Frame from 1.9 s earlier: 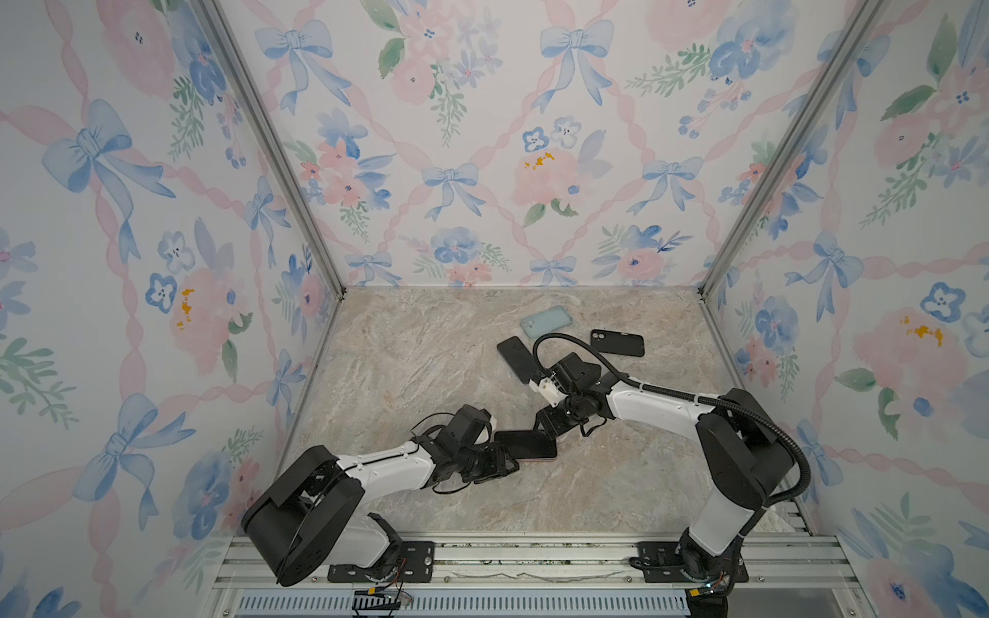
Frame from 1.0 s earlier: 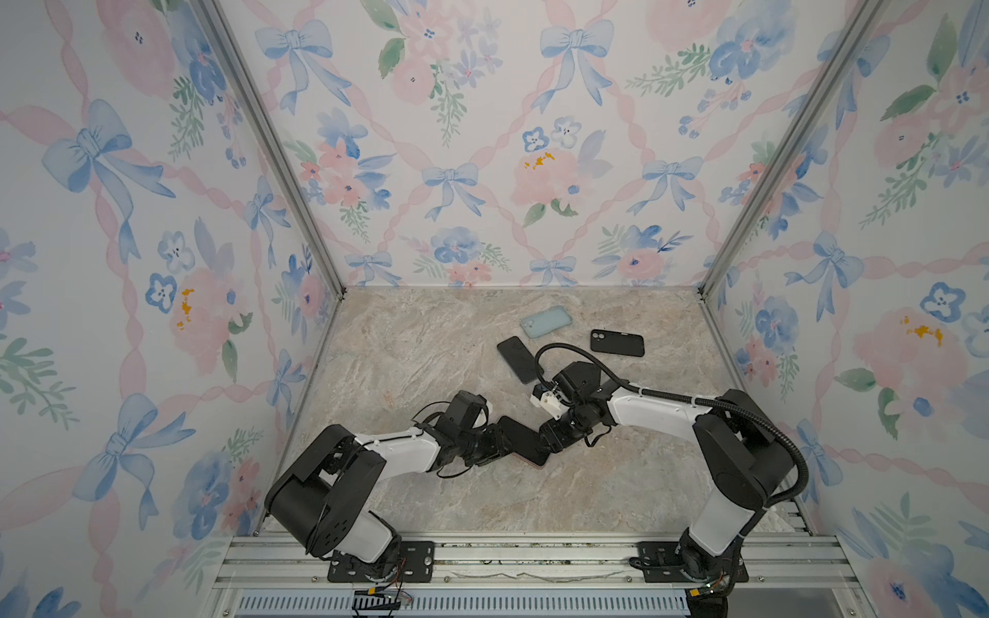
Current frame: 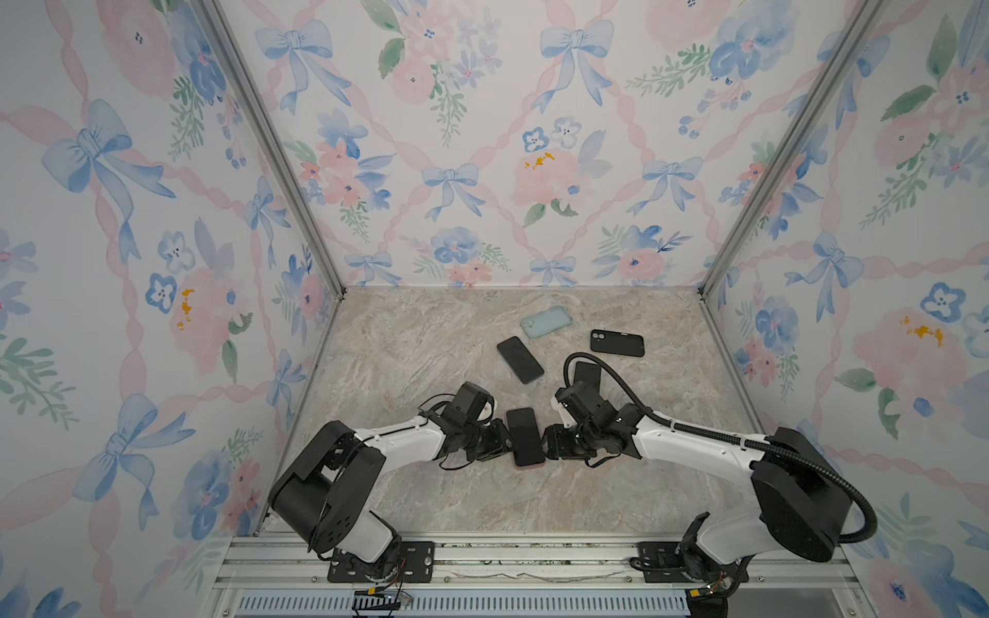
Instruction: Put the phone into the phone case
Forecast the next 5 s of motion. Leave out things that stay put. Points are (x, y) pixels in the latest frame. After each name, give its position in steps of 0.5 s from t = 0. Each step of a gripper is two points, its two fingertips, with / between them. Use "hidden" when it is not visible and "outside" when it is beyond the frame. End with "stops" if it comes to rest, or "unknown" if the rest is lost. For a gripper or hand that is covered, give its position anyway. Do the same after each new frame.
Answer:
robot's left gripper: (508, 450)/(517, 447) (510, 468)/(518, 465) (516, 467)/(519, 466) (518, 468)/(518, 467) (515, 469)/(518, 468) (512, 468)/(517, 466) (513, 462)/(522, 459) stops

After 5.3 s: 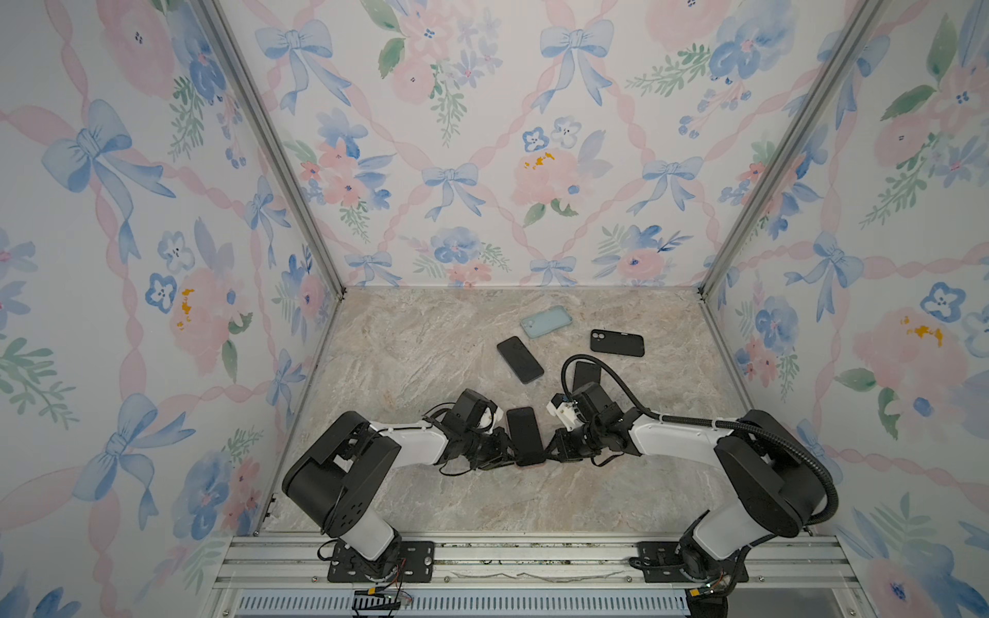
robot's left gripper: (516, 462)/(523, 459) (512, 466)/(522, 461) (516, 464)/(524, 460) (518, 463)/(526, 460) (518, 464)/(523, 462) (512, 460)/(521, 457) (517, 461)/(520, 460) (504, 448)/(512, 446) (502, 425)/(513, 423) (508, 421)/(514, 420) (500, 422)/(523, 419)
robot's right gripper: (543, 457)/(545, 457) (545, 453)/(554, 452) (542, 457)/(553, 456) (540, 458)/(548, 457) (542, 457)/(549, 457) (537, 452)/(549, 451) (538, 454)/(548, 453) (539, 447)/(551, 445) (528, 414)/(540, 413) (529, 420)/(537, 419) (533, 408)/(547, 407)

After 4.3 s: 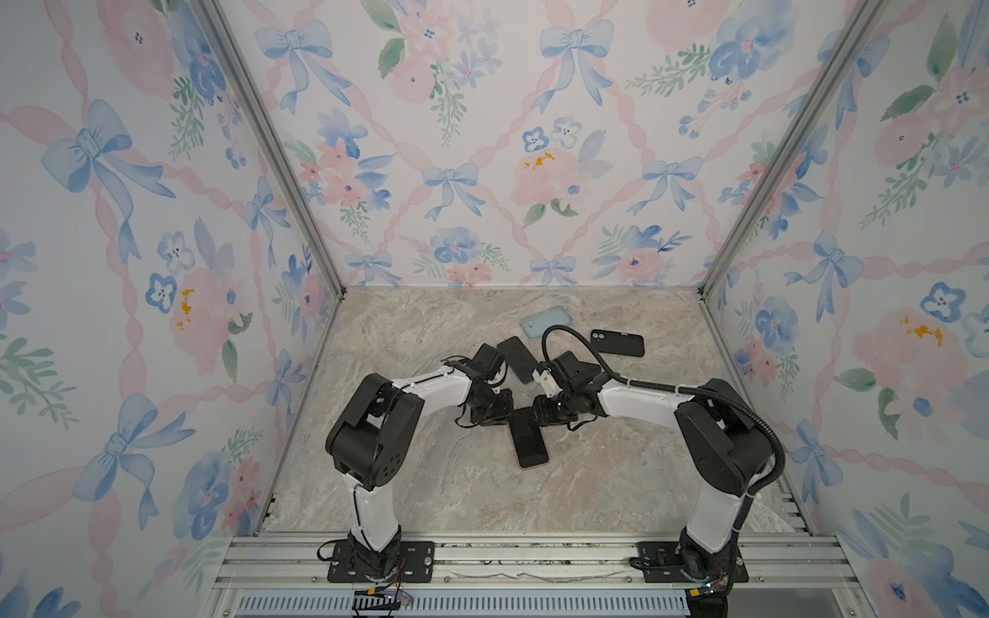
black phone in case: (529, 437) (529, 437) (529, 437) (529, 437) (529, 437) (525, 439) (497, 423) (469, 408) (440, 392) stops
robot's left gripper: (507, 422)/(513, 420) (503, 423)/(514, 421) (504, 421)/(536, 417) (512, 434)/(543, 430) (509, 439)/(544, 437) (510, 438)/(539, 438) (472, 414)/(499, 414) (441, 394)/(466, 395) (429, 393)/(454, 396) (426, 393)/(455, 396) (443, 375)/(477, 378)
robot's right gripper: (529, 419)/(539, 418) (529, 418)/(541, 417) (543, 409)/(564, 406) (556, 411)/(587, 408) (558, 409)/(588, 407) (559, 409)/(590, 407) (558, 406)/(590, 405) (548, 403)/(581, 400) (552, 403)/(585, 400) (552, 403)/(587, 400) (549, 376)/(583, 374)

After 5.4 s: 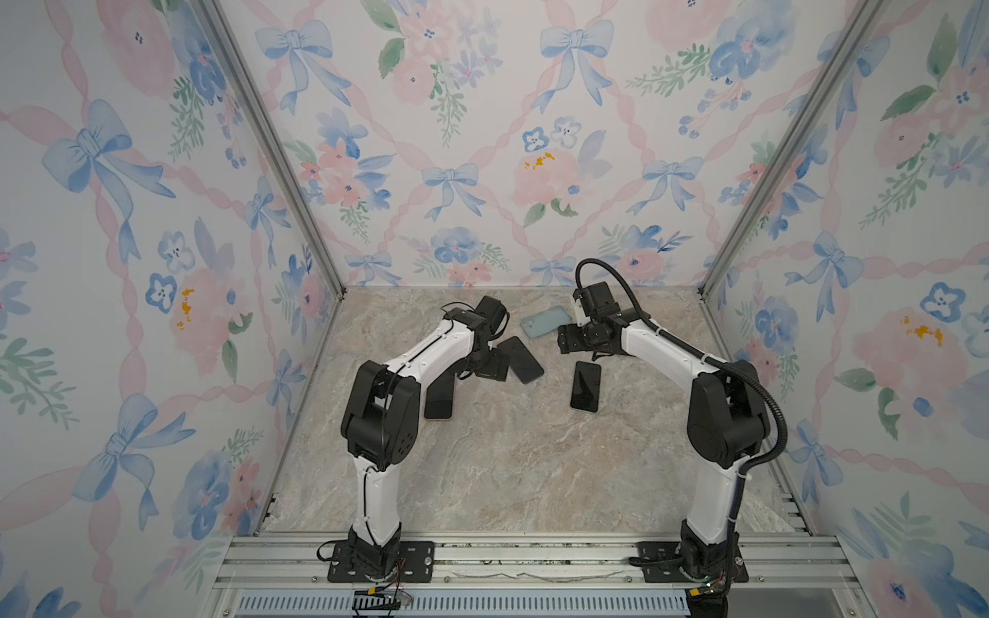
light blue phone case: (546, 321) (546, 321) (546, 321) (546, 321) (547, 318) (550, 312) (553, 320) (546, 362) (527, 423) (525, 432) (523, 441)
robot's left gripper: (465, 370)/(500, 376) (482, 366)/(515, 370) (489, 370)/(521, 372) (490, 370)/(522, 373) (486, 372)/(518, 375) (485, 374)/(516, 377) (486, 373)/(518, 375) (490, 398)/(523, 401) (486, 407)/(520, 410) (485, 421)/(519, 421) (479, 450)/(513, 447)
robot's right gripper: (559, 342)/(587, 339) (563, 320)/(585, 316) (569, 317)/(583, 318) (568, 315)/(575, 316) (569, 315)/(572, 316) (571, 318)/(572, 318) (576, 326)/(576, 326) (573, 367)/(574, 367) (557, 424)/(558, 424) (548, 442)/(552, 442) (537, 459)/(548, 459)

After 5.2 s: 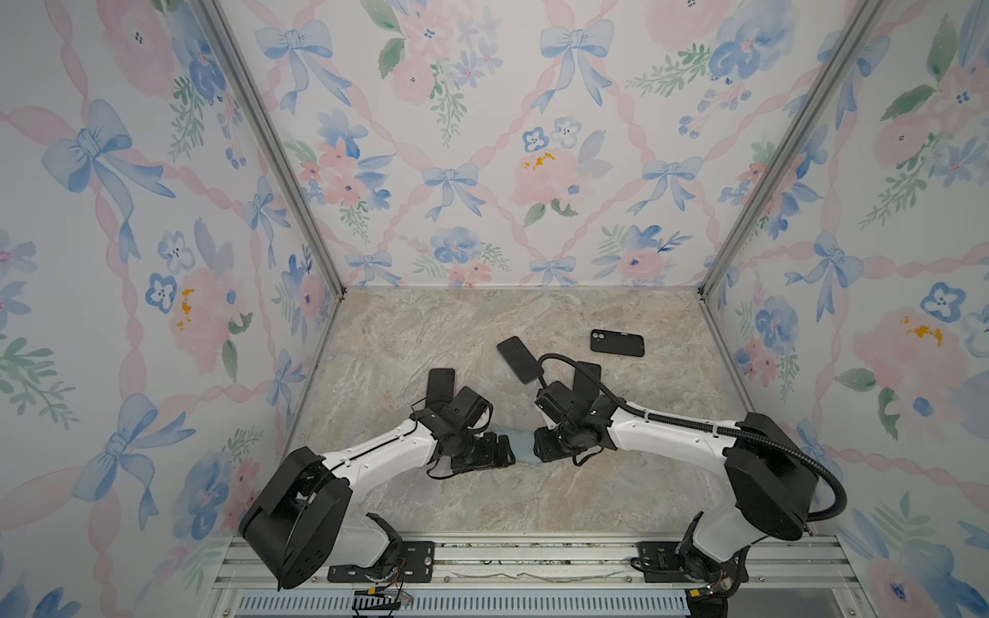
robot's left gripper: (482, 466)/(513, 461) (494, 456)/(520, 450) (497, 436)/(522, 430) (484, 426)/(511, 418) (481, 404)/(509, 395) (482, 396)/(510, 385) (479, 390)/(504, 378) (486, 371)/(507, 357) (489, 367)/(507, 352) (482, 367)/(499, 351) (483, 368)/(497, 352)
robot's right gripper: (536, 451)/(552, 447) (535, 431)/(553, 425) (527, 438)/(545, 433) (527, 420)/(546, 412) (521, 384)/(545, 370) (518, 375)/(543, 362) (518, 372)/(539, 362) (520, 373)/(537, 366) (512, 374)/(537, 364) stops

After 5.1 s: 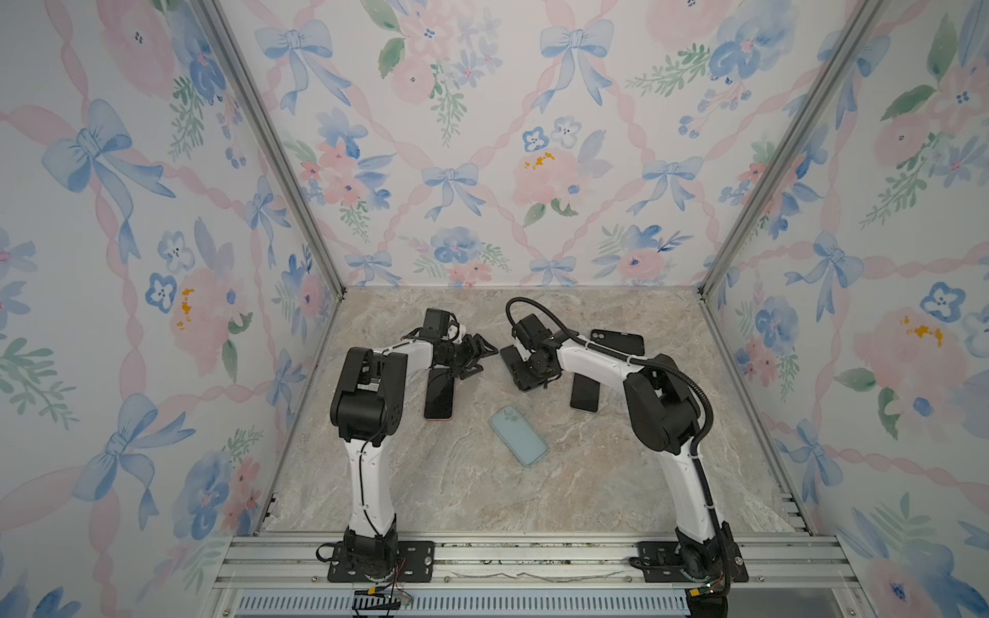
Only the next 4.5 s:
dark grey phone: (519, 368) (525, 374) (527, 374) (527, 374) (529, 375) (532, 377) (537, 374) stops
robot's left gripper: (484, 367)/(497, 352) (503, 362)/(511, 350) (513, 361)/(517, 355) (514, 359)/(516, 356) (515, 359)/(516, 356) (516, 364)/(517, 362) (521, 365)/(521, 364) (523, 363)/(523, 361) (524, 363)/(524, 361) (521, 370)/(522, 362)
robot's right gripper: (517, 382)/(538, 373) (522, 388)/(544, 380) (522, 387)/(543, 380) (522, 387)/(543, 379) (524, 384)/(549, 378) (547, 369)/(567, 382) (563, 373)/(571, 395) (565, 373)/(567, 392) (562, 377)/(562, 385) (562, 379)/(562, 382)

